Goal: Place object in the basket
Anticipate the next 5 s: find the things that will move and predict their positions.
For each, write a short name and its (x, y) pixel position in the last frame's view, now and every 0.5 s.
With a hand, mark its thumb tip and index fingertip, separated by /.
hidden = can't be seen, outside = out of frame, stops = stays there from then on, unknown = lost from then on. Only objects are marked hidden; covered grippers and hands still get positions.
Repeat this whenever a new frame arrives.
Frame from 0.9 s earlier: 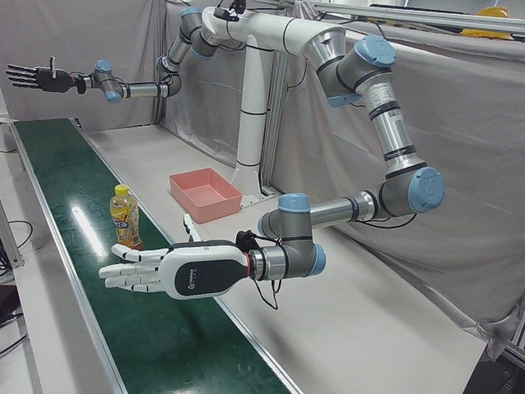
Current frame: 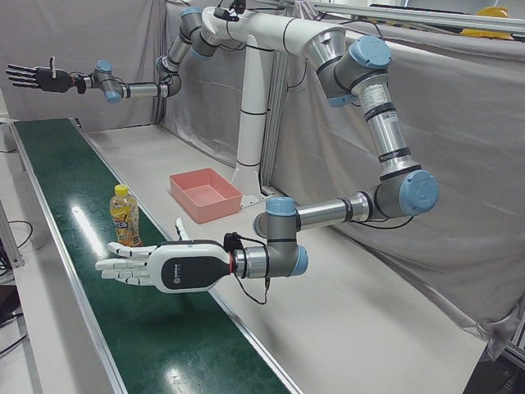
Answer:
yellow-capped drink bottle: (126, 219) (126, 219) (126, 219) (126, 219) (129, 215) (133, 209) (145, 199) (161, 187) (177, 174) (187, 172) (192, 177)
right robot hand: (179, 219)/(109, 245) (167, 211)/(99, 234) (155, 203)/(88, 222) (151, 200)/(89, 216) (150, 198)/(101, 209) (149, 195)/(116, 200) (158, 187)/(133, 189) (173, 176)/(151, 177) (187, 165)/(169, 164) (197, 160)/(177, 160) (204, 159)/(179, 161)

